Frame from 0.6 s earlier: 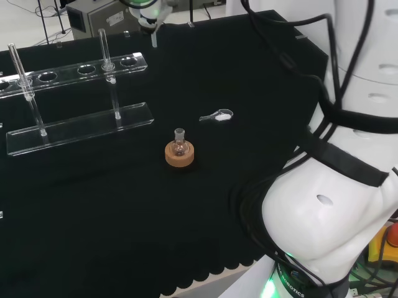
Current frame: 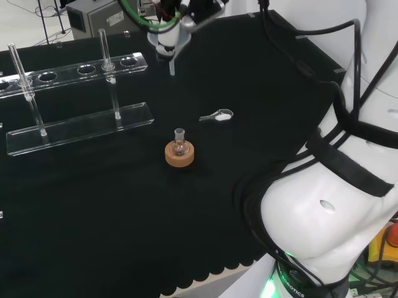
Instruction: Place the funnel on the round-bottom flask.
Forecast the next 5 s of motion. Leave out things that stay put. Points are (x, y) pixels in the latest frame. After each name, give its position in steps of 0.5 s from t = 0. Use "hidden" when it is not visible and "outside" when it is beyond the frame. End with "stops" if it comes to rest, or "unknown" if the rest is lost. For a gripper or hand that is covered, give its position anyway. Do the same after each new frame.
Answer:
translucent plastic funnel: (170, 47) (173, 63) (175, 78) (177, 86) (179, 95) (178, 100) (177, 105) (177, 107) (176, 110) (176, 112) (178, 114)
robot's hand: (166, 45) (171, 69) (172, 80) (174, 86) (175, 95) (175, 101) (174, 104) (173, 106) (171, 110) (172, 111) (174, 114)

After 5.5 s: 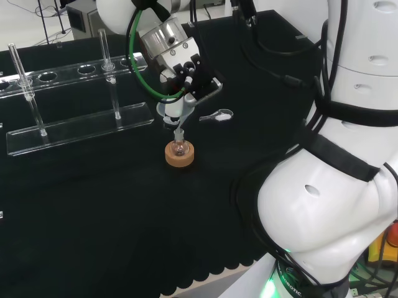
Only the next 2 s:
translucent plastic funnel: (176, 116) (177, 115) (177, 115) (179, 117) (183, 121)
robot's hand: (172, 116) (174, 115) (173, 115) (179, 111) (169, 107)

